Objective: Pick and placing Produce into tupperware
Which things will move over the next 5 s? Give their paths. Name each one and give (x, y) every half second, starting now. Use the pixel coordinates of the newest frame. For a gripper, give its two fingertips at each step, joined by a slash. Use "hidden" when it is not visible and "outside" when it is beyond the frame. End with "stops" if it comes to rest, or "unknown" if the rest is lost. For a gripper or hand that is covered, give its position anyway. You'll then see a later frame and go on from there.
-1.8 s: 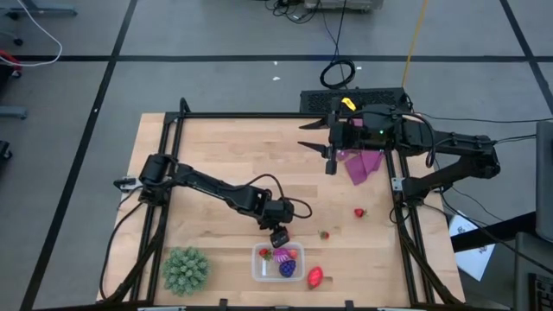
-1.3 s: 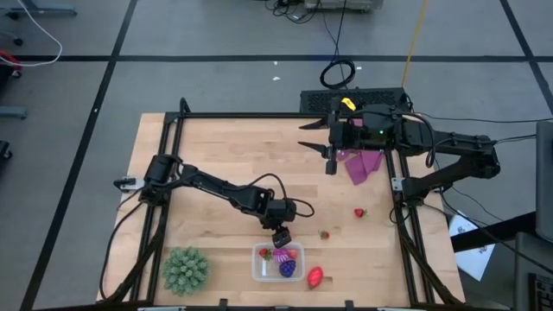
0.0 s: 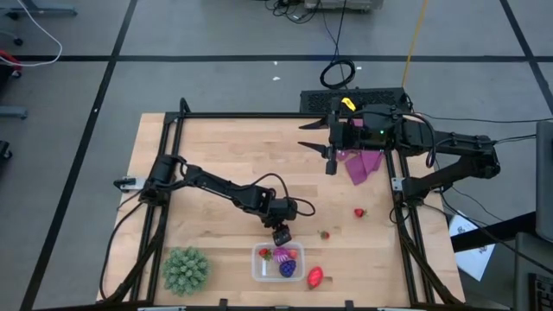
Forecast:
robot's left gripper: (282, 223)/(286, 233) (284, 225)/(286, 231) (283, 210)/(285, 216) (264, 209)/(267, 216) (266, 255)/(269, 262) (269, 269)/(272, 276) (270, 261)/(273, 268) (270, 260)/(273, 267) (269, 258)/(274, 268) (262, 228)/(268, 239) (230, 176)/(237, 187)
robot's right gripper: (299, 140)/(300, 128) (299, 140)/(300, 128) (299, 140)/(300, 128) (299, 131)/(302, 119) (301, 115)/(306, 103) (299, 123)/(304, 111) (298, 128)/(302, 116) (298, 129)/(302, 117) (298, 129)/(302, 117) (304, 128)/(308, 117) (340, 170)/(342, 160)

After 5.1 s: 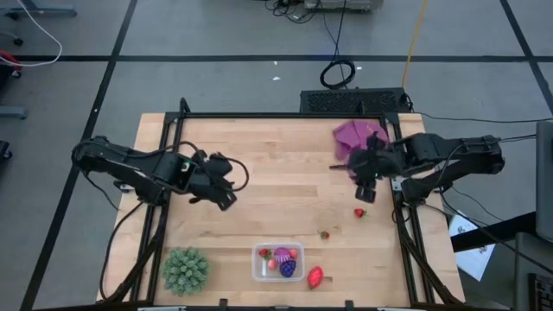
bright red strawberry: (360, 213) (360, 213) hidden hidden hidden hidden hidden hidden hidden hidden (302, 251)
robot's left gripper: (227, 172)/(234, 183) (224, 163)/(232, 173) stops
robot's right gripper: (349, 176)/(352, 166) (359, 215)/(362, 206) (360, 221)/(363, 213) (359, 214)/(363, 206) (360, 215)/(365, 205) (357, 218)/(362, 208) (357, 218)/(361, 208) (357, 217)/(360, 209) (349, 219)/(352, 213) (321, 224)/(321, 219) (308, 250)/(304, 242)

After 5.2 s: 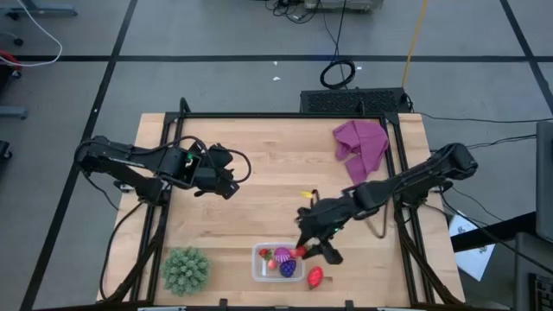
bright red strawberry: (302, 251) (298, 253) (295, 255) stops
robot's right gripper: (301, 256)/(296, 247) (288, 252)/(286, 243) (290, 262)/(289, 253) (291, 261)/(290, 253) (292, 261)/(290, 253) (292, 263)/(290, 252) (290, 254)/(288, 243) (322, 243)/(323, 232) (328, 237)/(330, 227) (325, 235)/(327, 225) (323, 233)/(325, 223)

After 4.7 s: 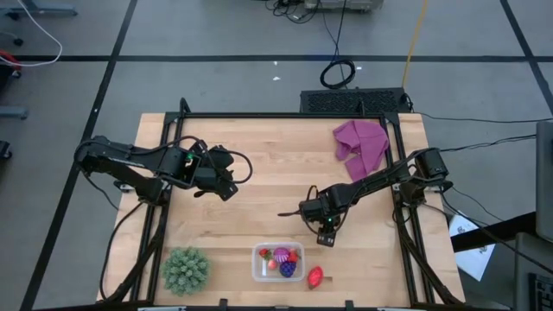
robot's left gripper: (226, 160)/(233, 171) (226, 160)/(233, 171) (225, 160)/(233, 171) (226, 160)/(233, 171) (226, 159)/(233, 170) (224, 153)/(232, 164) (222, 150)/(229, 161) stops
robot's right gripper: (324, 234)/(326, 224) (323, 233)/(325, 223) (324, 231)/(326, 224) (324, 229)/(326, 224) (299, 239)/(299, 234) (287, 266)/(286, 262) (281, 273)/(279, 267) (283, 261)/(282, 255) (283, 262)/(281, 255) (282, 265)/(280, 258) (287, 259)/(285, 253)

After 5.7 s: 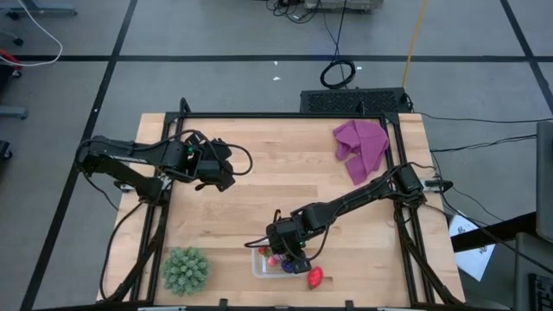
robot's left gripper: (220, 150)/(227, 161) (220, 154)/(227, 165) (221, 162)/(228, 173) (229, 180)/(234, 193) (230, 174)/(235, 186) stops
robot's right gripper: (287, 261)/(284, 252) (304, 255)/(303, 245) (325, 263)/(325, 253) (326, 261)/(326, 251) (320, 276)/(323, 266) (317, 280)/(321, 268) (304, 288)/(307, 275) (301, 291)/(305, 278) (324, 274)/(324, 260) (337, 270)/(332, 257) (340, 271)/(334, 259)

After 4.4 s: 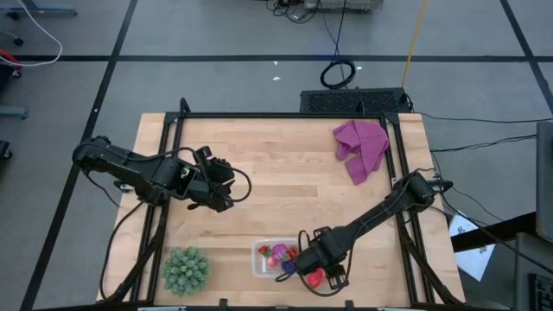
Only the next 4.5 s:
robot's right gripper: (333, 270)/(330, 256) (340, 271)/(334, 259) (338, 270)/(332, 258) (334, 265)/(328, 253) (336, 263)/(331, 250) (340, 263)/(333, 246) (336, 267)/(327, 250) (326, 273)/(315, 257) (322, 276)/(312, 260) (322, 279)/(314, 262)

